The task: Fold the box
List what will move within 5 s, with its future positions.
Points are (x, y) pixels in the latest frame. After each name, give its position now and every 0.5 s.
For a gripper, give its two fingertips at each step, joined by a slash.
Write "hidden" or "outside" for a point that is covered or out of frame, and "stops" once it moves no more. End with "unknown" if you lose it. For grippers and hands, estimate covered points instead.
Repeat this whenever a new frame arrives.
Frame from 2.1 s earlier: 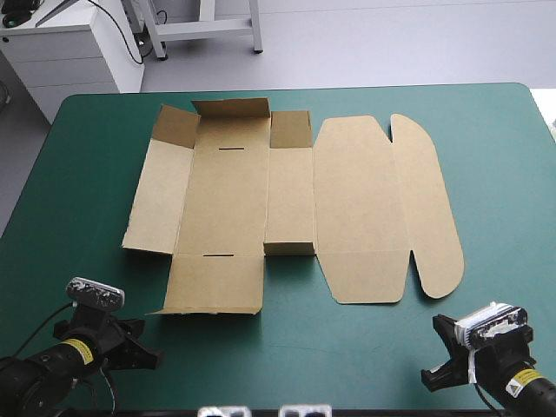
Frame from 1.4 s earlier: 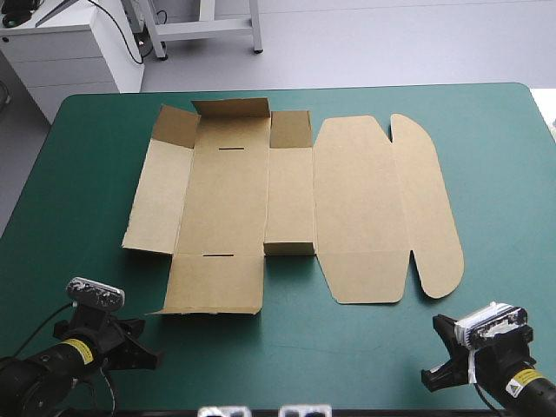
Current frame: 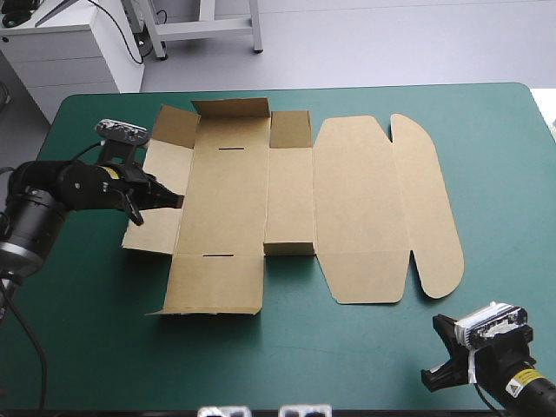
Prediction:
brown cardboard box: (295, 207) (295, 207) (295, 207) (295, 207) (295, 207) (296, 207) (298, 206) (306, 202) (337, 207) (327, 242) (315, 259)
left gripper: (156, 179)/(151, 188) (150, 189)/(142, 198) (144, 199)/(133, 208) (139, 208)/(125, 218) (162, 208)/(146, 216) (164, 210)/(159, 213) (173, 209)/(169, 211) (185, 179)/(180, 180) (224, 144)/(220, 142) (251, 145)/(249, 142) (258, 150)/(256, 149)

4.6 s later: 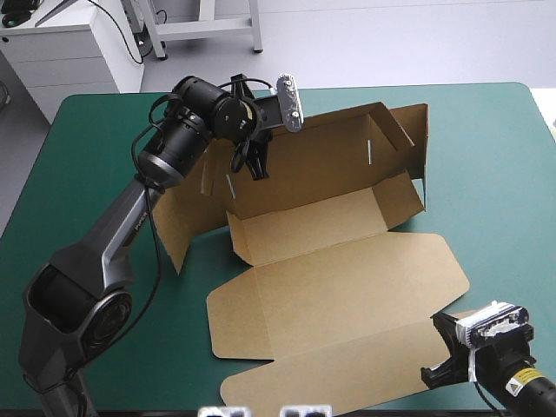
brown cardboard box: (324, 250) (312, 262) (301, 273) (290, 281) (284, 281) (281, 281) (280, 280) (277, 280) (275, 281) (272, 282) (270, 283)
left gripper: (258, 146)/(256, 142) (257, 152)/(256, 151) (257, 158)/(256, 160) (256, 162)/(255, 166) (254, 162)/(252, 167) (252, 162)/(250, 166) (250, 160)/(248, 165) (247, 159)/(246, 164) stops
right gripper: (434, 319)/(438, 314) (432, 316)/(437, 311) (431, 314)/(435, 309) (429, 296)/(433, 291) (425, 233)/(429, 227) (405, 163)/(408, 158) (382, 121)/(385, 118) (374, 146)/(378, 144) (368, 167)/(372, 164) (363, 186)/(367, 183) (347, 201)/(350, 197)

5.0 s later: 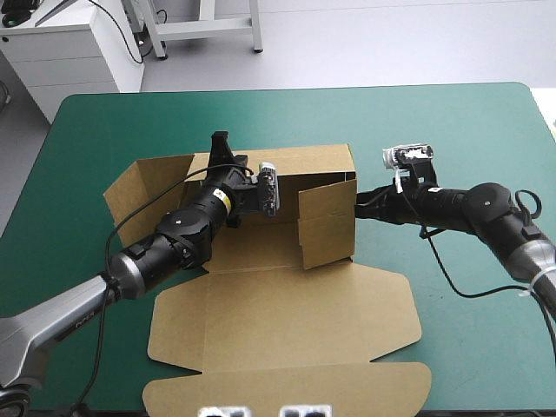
brown cardboard box: (270, 283) (260, 284) (257, 284) (260, 284) (276, 277) stops
left gripper: (246, 159)/(244, 164) (240, 158)/(238, 163) (239, 158)/(237, 163) (242, 158)/(241, 163) (239, 157)/(238, 162) (247, 158)/(245, 163) (256, 158)/(254, 164) stops
right gripper: (347, 202)/(349, 197) (323, 206)/(326, 200) (305, 212)/(309, 206) (294, 218)/(298, 213) (332, 211)/(336, 205) (388, 184)/(392, 179) (405, 154)/(408, 149) (394, 158)/(397, 154) (375, 188)/(379, 183) (373, 207)/(376, 201) (368, 212)/(373, 202)

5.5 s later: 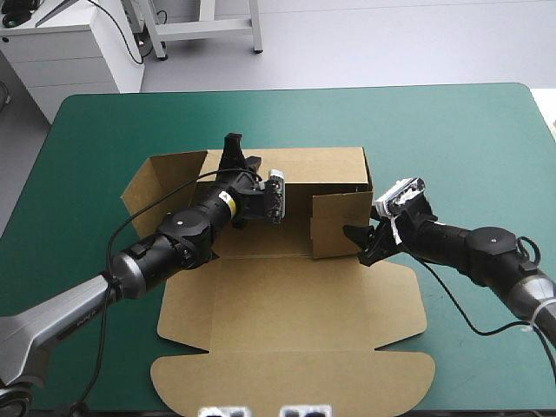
brown cardboard box: (279, 279) (279, 279) (283, 278) (298, 284) (307, 293) (307, 293) (307, 294) (307, 305) (312, 305) (331, 291) (333, 286)
left gripper: (260, 161)/(257, 166) (261, 161)/(258, 166) (263, 161)/(260, 173) (282, 166)/(279, 197) (304, 177)/(301, 222) (296, 188)/(292, 235) (151, 153)/(138, 171) (134, 162)/(123, 178) (123, 169)/(114, 183) (119, 169)/(110, 184) (111, 168)/(104, 183)
right gripper: (344, 228)/(370, 202) (341, 217)/(373, 196) (346, 207)/(370, 194) (359, 201)/(368, 195) (360, 201)/(367, 195) (360, 201)/(367, 195) (359, 201)/(366, 196) (350, 211)/(356, 206) (355, 210)/(361, 205) (382, 195)/(389, 192) (381, 194)/(388, 192)

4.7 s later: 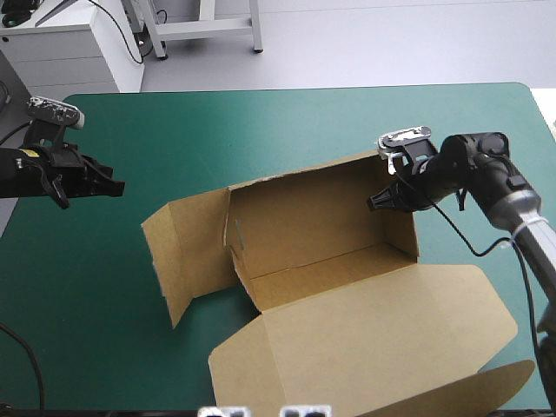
brown cardboard box: (338, 293) (328, 280) (328, 280) (331, 282) (336, 285) (342, 270) (347, 244) (353, 232) (358, 227) (340, 224) (333, 222)
left gripper: (112, 170)/(105, 184) (110, 167)/(103, 182) (109, 166)/(102, 181) (103, 170)/(96, 183) (95, 175)/(89, 185) (91, 178)/(85, 187) (143, 170)/(136, 180) (196, 169)/(190, 176) (217, 152)/(211, 158) (238, 143)/(232, 149) (245, 142)/(241, 148)
right gripper: (386, 195)/(393, 193) (376, 193)/(383, 191) (368, 191)/(399, 184) (370, 195)/(397, 188) (373, 201)/(391, 195) (388, 187)/(398, 184) (409, 162)/(418, 160) (419, 150)/(428, 149) (422, 149)/(431, 147) (403, 147)/(411, 145) (395, 146)/(404, 145)

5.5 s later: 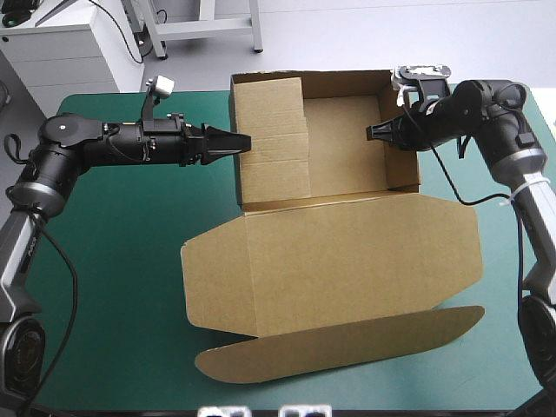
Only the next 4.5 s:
brown cardboard box: (328, 221) (309, 212) (293, 208) (291, 216) (303, 247) (312, 270) (314, 275) stops
left gripper: (251, 142)/(248, 147) (253, 145)/(234, 155) (246, 141)/(223, 153) (231, 150)/(222, 152) (240, 172)/(232, 173) (247, 189)/(240, 189) (250, 198)/(228, 194) (256, 193)/(215, 184) (182, 178)/(151, 175) (120, 229)/(94, 229)
right gripper: (389, 146)/(398, 144) (378, 142)/(386, 141) (370, 140)/(378, 140) (368, 148)/(377, 148) (374, 175)/(382, 175) (379, 195)/(386, 194) (371, 199)/(394, 195) (358, 197)/(399, 191) (358, 191)/(400, 185) (359, 188)/(400, 182)

